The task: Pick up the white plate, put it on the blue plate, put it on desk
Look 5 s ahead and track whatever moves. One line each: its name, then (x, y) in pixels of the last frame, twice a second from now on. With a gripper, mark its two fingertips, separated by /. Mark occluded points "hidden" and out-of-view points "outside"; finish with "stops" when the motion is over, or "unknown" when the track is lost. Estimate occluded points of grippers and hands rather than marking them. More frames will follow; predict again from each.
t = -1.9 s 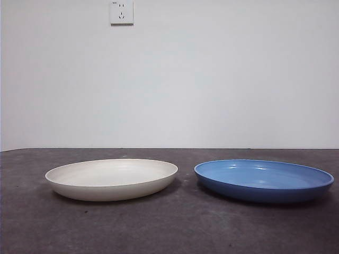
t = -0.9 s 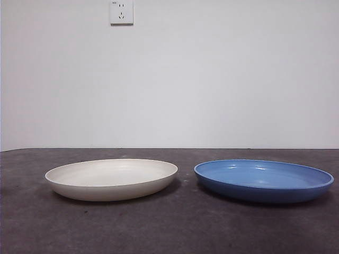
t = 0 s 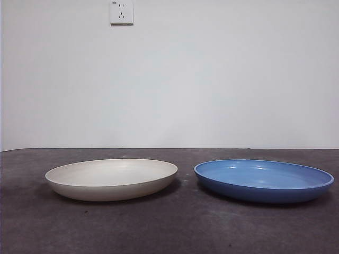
white plate: (111, 179) (111, 179) (111, 179) (111, 179) (111, 179) (111, 179) (112, 179) (113, 179) (117, 157) (141, 121) (204, 104)
left gripper: outside (0, 34)/(2, 14) (1, 40)/(17, 12) (19, 84)/(56, 59) (40, 129)/(76, 115) (45, 169)/(80, 159) (49, 175)/(70, 172) (52, 178)/(65, 179) (56, 149)/(68, 152) (81, 111)/(91, 114) (141, 98)/(151, 101)

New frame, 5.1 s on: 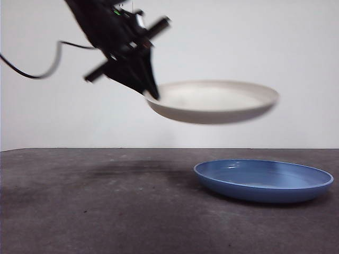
white plate: (212, 102) (253, 148) (262, 163) (269, 164) (265, 172) (263, 174) stops
left gripper: (149, 97)/(158, 99) (187, 139)/(194, 141) (194, 154)/(201, 155) (200, 155)/(207, 156) (194, 157)/(211, 153) (182, 143)/(203, 136) (156, 63)/(174, 53) (107, 37)/(124, 19) (80, 24)/(96, 6) (76, 17)/(91, 0) (76, 17)/(91, 0)

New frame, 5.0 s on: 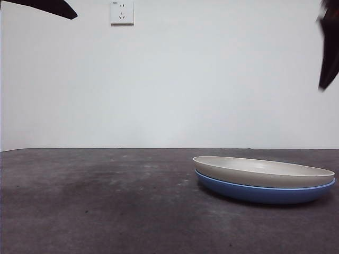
white plate: (263, 174) (263, 174) (263, 174) (261, 174) (262, 171) (258, 138) (216, 125) (188, 149) (174, 162) (174, 167) (174, 169)
blue plate: (265, 182) (265, 182) (265, 182) (264, 182) (264, 179) (259, 144) (217, 132) (190, 156) (177, 169) (176, 174) (176, 176)
right gripper: (321, 89)/(338, 101) (302, 145)/(338, 154) (301, 172)/(331, 178) (311, 176)/(325, 179) (312, 169)/(325, 168) (307, 135)/(320, 133) (266, 125)/(278, 123) (239, 150)/(250, 149) (225, 163)/(236, 164) (225, 169)/(235, 170) (216, 159)/(237, 171)

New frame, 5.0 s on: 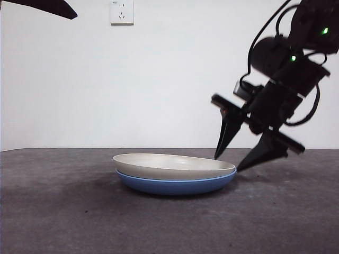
left gripper: (76, 17)/(91, 0) (76, 17)/(91, 0) (76, 17)/(91, 0) (76, 17)/(91, 0) (76, 17)/(91, 0) (79, 8)/(87, 0) (81, 4)/(85, 0) (81, 4)/(85, 0) outside outside outside
right gripper: (216, 159)/(237, 171) (232, 105)/(255, 117) (263, 52)/(287, 68) (294, 17)/(316, 40) (304, 7)/(326, 32) (312, 15)/(321, 26) (310, 17)/(315, 22) stops

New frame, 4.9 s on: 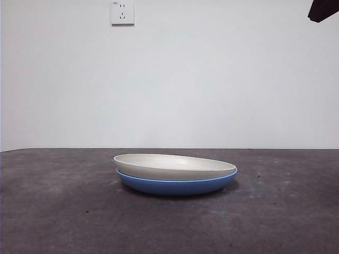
right gripper: (309, 17)/(314, 21) (309, 17)/(314, 21) (309, 17)/(314, 21) (309, 17)/(314, 21) (309, 17)/(314, 21) (315, 6)/(319, 10) outside outside outside outside outside

